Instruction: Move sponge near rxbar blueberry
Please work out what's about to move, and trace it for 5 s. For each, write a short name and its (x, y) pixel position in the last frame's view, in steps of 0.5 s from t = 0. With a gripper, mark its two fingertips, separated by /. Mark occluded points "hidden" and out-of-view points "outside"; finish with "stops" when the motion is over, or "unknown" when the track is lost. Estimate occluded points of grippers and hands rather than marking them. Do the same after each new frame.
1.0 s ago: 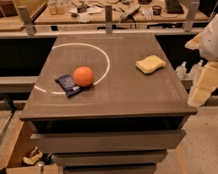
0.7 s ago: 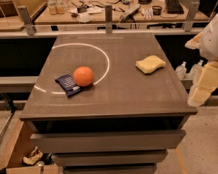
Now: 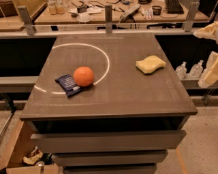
yellow sponge: (151, 65) (151, 65) (151, 65) (151, 65) (151, 65) (151, 65) (151, 65) (147, 66) stops
robot gripper: (202, 85)/(194, 34) (195, 74)/(193, 31) (189, 71)/(191, 30) (180, 72)/(186, 36) (172, 74)/(180, 43) (163, 75)/(173, 48) (153, 75)/(162, 52) (149, 75)/(154, 57) (147, 75)/(151, 59) stops

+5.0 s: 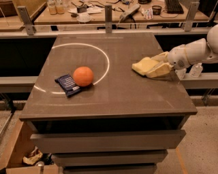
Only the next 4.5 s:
yellow sponge: (146, 66) (143, 67) (131, 71) (120, 74) (114, 78) (108, 82) (102, 86) (97, 90) (97, 91) (97, 93)
robot gripper: (147, 75)/(151, 59) (145, 76)/(148, 60) (132, 80)/(137, 63) (120, 84)/(125, 66) (115, 88)/(119, 69) (109, 92)/(114, 72) (103, 97)/(107, 76) (98, 101)/(103, 78) (97, 103)/(104, 79) (107, 107)/(121, 70)

